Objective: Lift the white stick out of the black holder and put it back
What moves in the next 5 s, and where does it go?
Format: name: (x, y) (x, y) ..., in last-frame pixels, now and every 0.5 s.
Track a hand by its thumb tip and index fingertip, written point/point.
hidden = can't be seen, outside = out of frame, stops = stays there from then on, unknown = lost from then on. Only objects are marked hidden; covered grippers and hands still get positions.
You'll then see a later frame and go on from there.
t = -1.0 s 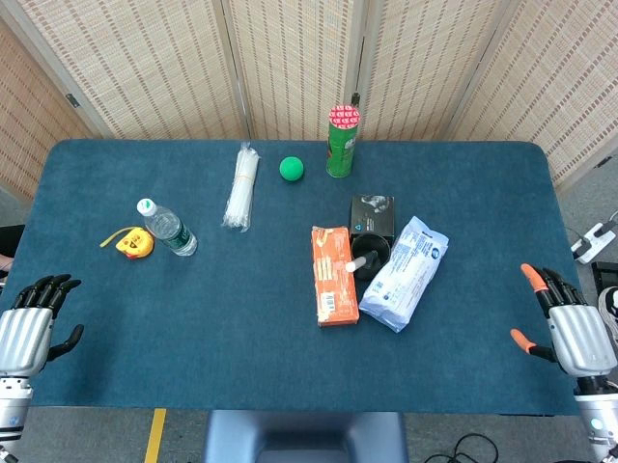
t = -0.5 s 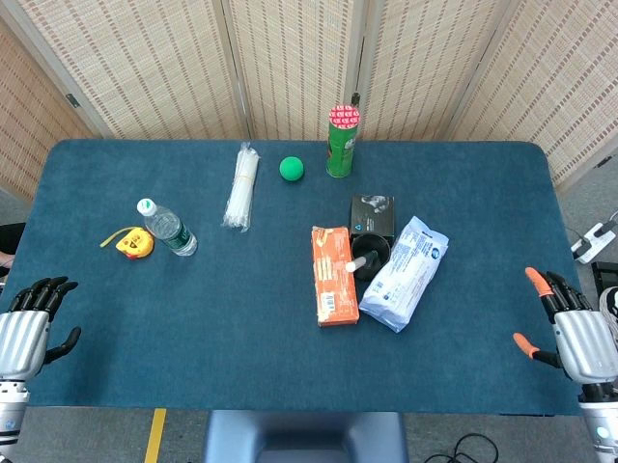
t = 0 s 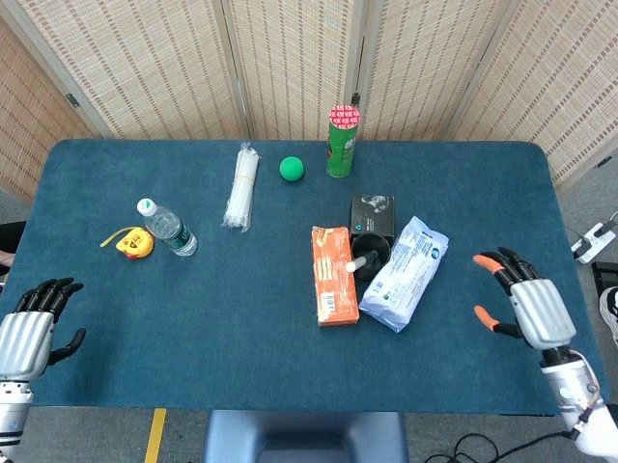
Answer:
white-capped translucent stick: (363, 260) (363, 260) (363, 260) (363, 260) (363, 260) (366, 256) (374, 242) (389, 220) (403, 211) (404, 221) (397, 221)
left robot hand: (83, 330)/(83, 286) (72, 334)/(71, 289) (71, 336)/(69, 291) (70, 335)/(68, 290) (69, 336)/(67, 291) (68, 336)/(65, 292) (70, 335)/(68, 290) (75, 332)/(73, 287) (77, 332)/(77, 286) stops
right robot hand: (477, 309)/(476, 258) (379, 292)/(367, 255) (370, 276)/(360, 248) (367, 271)/(360, 253) (362, 270)/(357, 255) (362, 264)/(360, 250) (372, 249)/(372, 233) (395, 225)/(395, 209) (411, 215)/(411, 200) (408, 226)/(408, 210) (404, 226)/(403, 210)

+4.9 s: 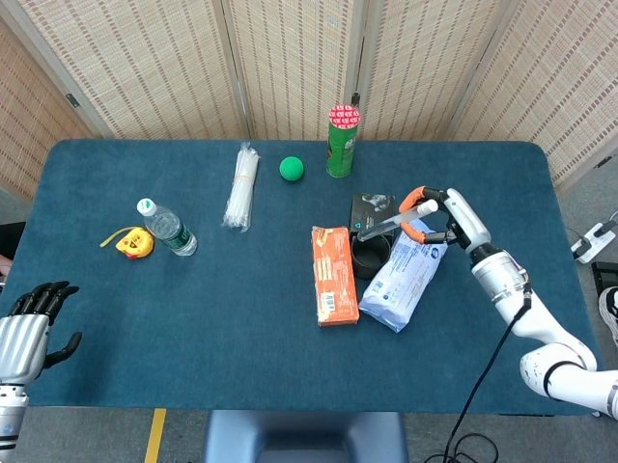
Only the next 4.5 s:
white-capped translucent stick: (396, 221) (404, 223) (400, 220) (393, 221) (389, 225) (396, 231) (381, 234) (370, 244) (368, 251) (367, 261)
right robot hand: (404, 225)/(403, 209) (406, 229)/(406, 213) (403, 226)/(403, 211) (397, 226)/(396, 211) (396, 227)/(394, 213) (398, 236)/(397, 221) (383, 238)/(382, 224) (371, 249)/(370, 235) (369, 255)/(368, 231) (375, 264)/(374, 200)

